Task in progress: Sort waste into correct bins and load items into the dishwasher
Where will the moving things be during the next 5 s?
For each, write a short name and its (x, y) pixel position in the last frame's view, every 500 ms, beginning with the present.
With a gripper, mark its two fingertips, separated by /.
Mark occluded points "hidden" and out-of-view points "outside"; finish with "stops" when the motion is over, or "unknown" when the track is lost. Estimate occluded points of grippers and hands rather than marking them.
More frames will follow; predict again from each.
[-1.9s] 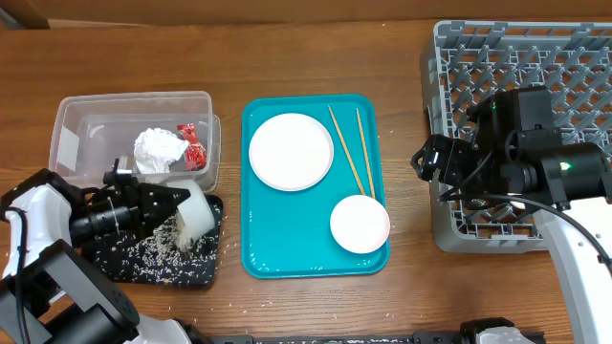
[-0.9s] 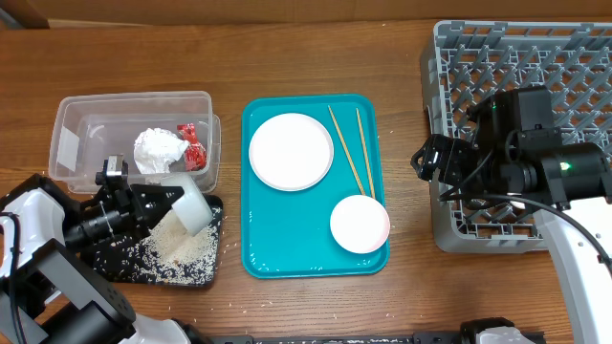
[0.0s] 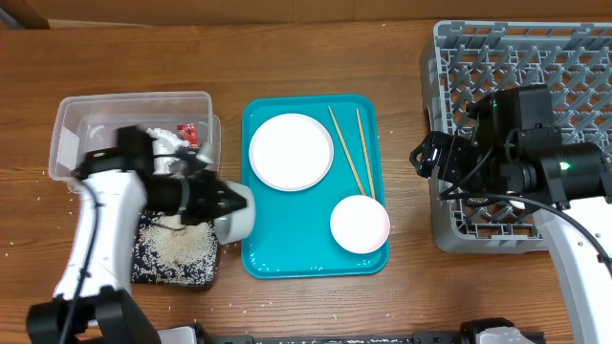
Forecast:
grey bowl: (234, 212) (271, 232) (274, 232) stops
robot's left gripper: (246, 205)/(246, 205) (295, 230)/(300, 230) (260, 187)/(311, 188) (272, 167)/(328, 173) (243, 102)/(302, 139) (186, 170)/(244, 196) (195, 200)/(247, 219) (200, 197)/(250, 215) stops
robot's right gripper: (412, 158)/(457, 173) (412, 158)/(457, 173) (411, 154)/(457, 168) (411, 152)/(457, 167) (411, 152)/(457, 167) (411, 152)/(457, 167) (411, 152)/(457, 166) (411, 152)/(457, 166) (409, 136)/(451, 150) (378, 214)/(402, 217) (388, 226)/(389, 226)

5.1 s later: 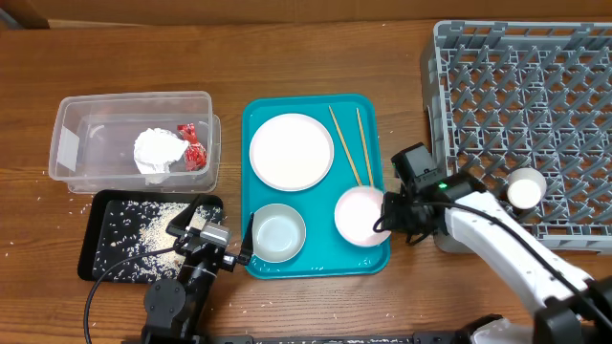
grey bowl: (277, 233) (277, 233) (277, 233) (277, 233) (277, 233) (280, 234) (292, 240) (365, 152) (489, 66) (509, 77) (488, 88)
pink bowl: (364, 216) (463, 124) (529, 115) (504, 140) (485, 159) (470, 174) stops
robot's right gripper: (391, 223)/(391, 223) (521, 107)/(522, 107) (544, 137)/(544, 137) (512, 153)/(512, 153) (461, 165)/(472, 163) (333, 193)/(354, 188) (312, 243)/(321, 238) (371, 185)/(371, 185) (539, 74)/(540, 74) (510, 88)/(511, 88) (492, 103)/(494, 102)

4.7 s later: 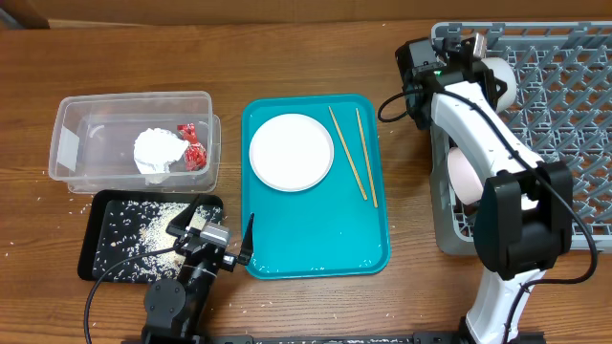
grey bowl: (496, 82) (483, 91) (470, 101) (459, 108) (459, 108) (459, 108) hidden hidden hidden (459, 108) hidden
pale pink plate: (291, 152) (291, 152) (291, 152) (291, 160) (349, 125) (497, 80) (558, 81) (541, 94) (523, 107) (516, 107) (499, 111)
robot's right gripper: (503, 92)/(503, 92) (461, 118)/(471, 115) (321, 149)/(347, 149) (329, 178)/(339, 180) (361, 156)/(361, 157) (556, 91)/(556, 91) (568, 107)/(568, 107) (519, 103)/(528, 102) (471, 108)/(498, 109) (563, 97)/(563, 98) (474, 97)/(481, 101)

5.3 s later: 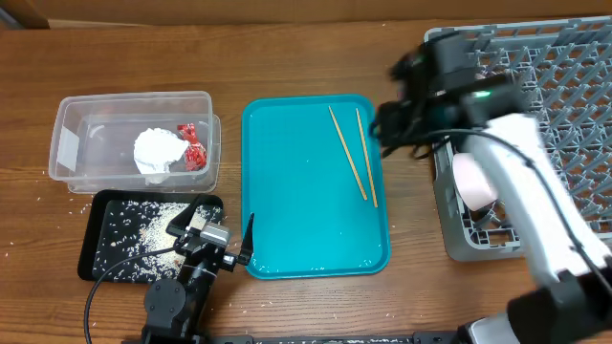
wooden chopstick: (347, 153) (347, 153) (381, 135) (527, 45) (545, 90) (535, 110) (531, 118) (531, 118) (531, 118) (530, 121) (528, 124)
wooden chopstick: (366, 158) (366, 158) (366, 158) (366, 158) (366, 158) (366, 158) (364, 161) (390, 120) (500, 54) (547, 93) (540, 115)
robot's right gripper: (372, 133)/(390, 133) (343, 165)/(358, 162) (350, 160)/(350, 160) (528, 93)/(529, 93) (538, 107)/(557, 108) (397, 129)/(415, 125) (361, 177)/(375, 175) (366, 161)/(366, 161) (541, 90)/(541, 90) (545, 113)/(546, 113) (520, 116)/(546, 123)

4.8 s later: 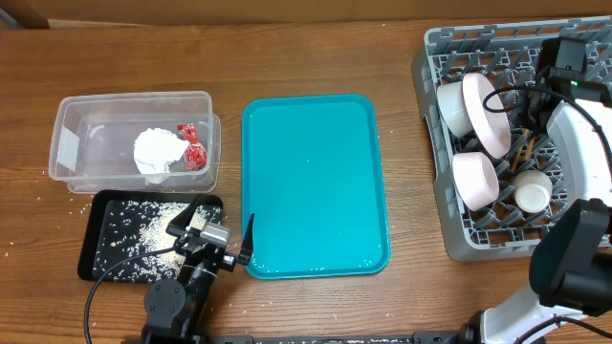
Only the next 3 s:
wooden chopstick: (540, 115) hidden hidden (526, 122) stops
robot's right gripper: (530, 119)/(555, 126) (439, 99)/(475, 101) (353, 186)/(398, 160) (414, 153)/(470, 122) (421, 203)/(471, 184) (409, 210)/(455, 190) (409, 210)/(455, 190)

